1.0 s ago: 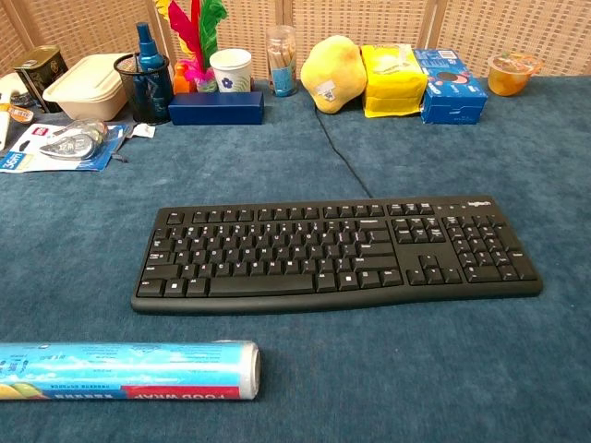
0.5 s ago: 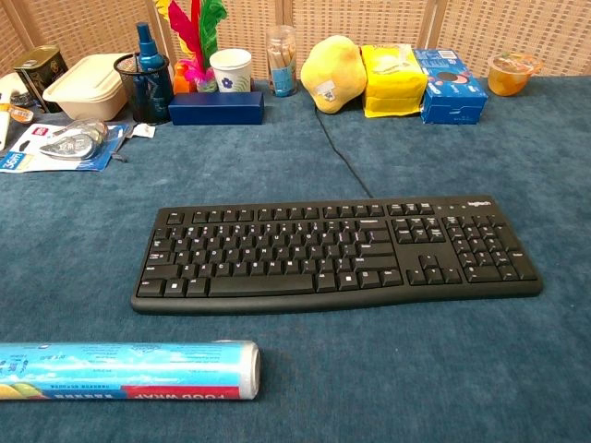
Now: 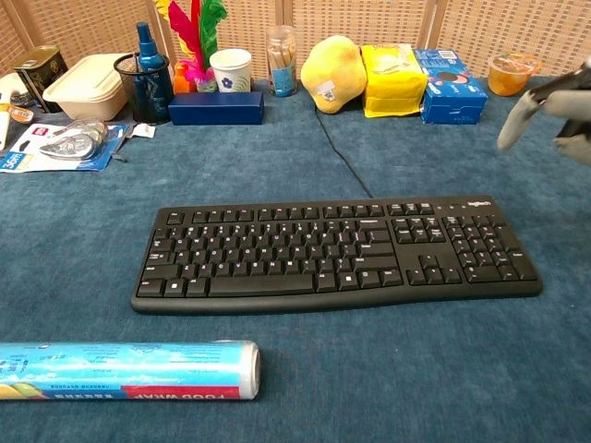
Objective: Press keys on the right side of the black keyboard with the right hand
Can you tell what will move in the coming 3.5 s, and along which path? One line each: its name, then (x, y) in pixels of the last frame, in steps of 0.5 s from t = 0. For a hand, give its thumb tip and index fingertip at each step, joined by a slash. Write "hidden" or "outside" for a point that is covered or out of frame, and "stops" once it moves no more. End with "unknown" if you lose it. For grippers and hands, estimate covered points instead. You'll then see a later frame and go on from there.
right robot hand: (546, 103)/(501, 148) (492, 176)/(467, 209) (492, 208)/(473, 231) (496, 219)/(477, 240) (493, 225)/(475, 245) (494, 219)/(475, 238) (559, 137)/(525, 166) outside

